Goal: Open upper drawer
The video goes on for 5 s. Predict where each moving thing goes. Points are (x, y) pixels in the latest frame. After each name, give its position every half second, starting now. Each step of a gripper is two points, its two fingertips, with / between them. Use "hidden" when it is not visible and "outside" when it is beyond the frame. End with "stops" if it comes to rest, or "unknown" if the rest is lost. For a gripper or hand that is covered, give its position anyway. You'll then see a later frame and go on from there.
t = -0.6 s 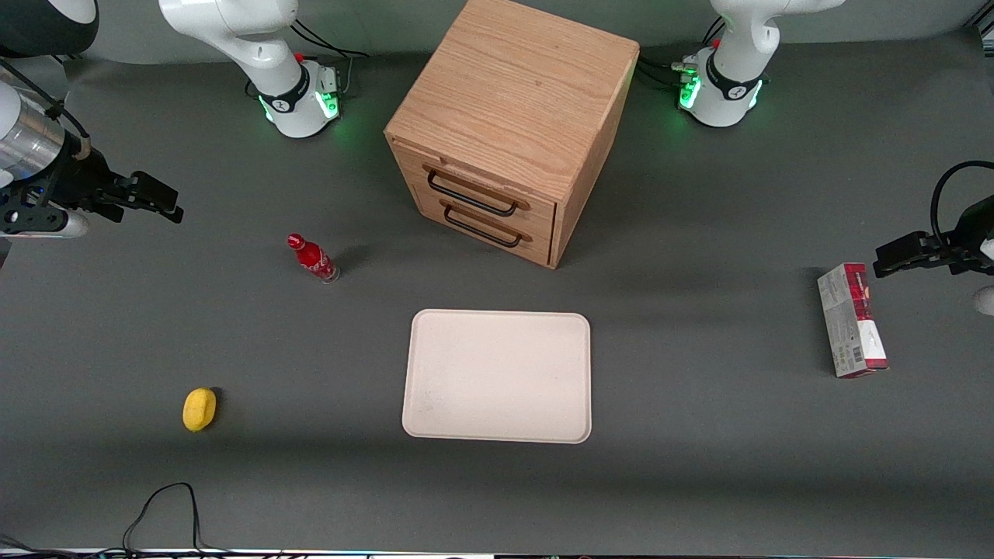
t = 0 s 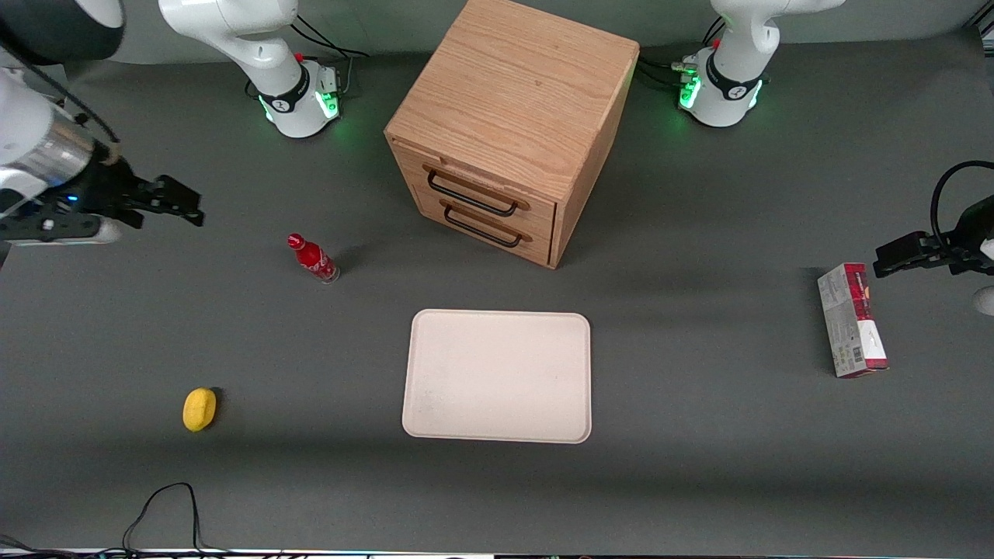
wooden upper drawer with black handle: (502, 134) (502, 134) (502, 134) (502, 134) (502, 134) (501, 135) (484, 167) (459, 215) (443, 244) stops
gripper: (142, 222)/(197, 221) (296, 223)/(350, 197) (410, 189)/(445, 145) (439, 212)/(462, 165) (452, 229)/(473, 184) (451, 244)/(471, 201) (422, 284)/(441, 239) (395, 338)/(417, 292) (351, 380)/(381, 333) (258, 363)/(303, 316) (164, 244)/(224, 234)

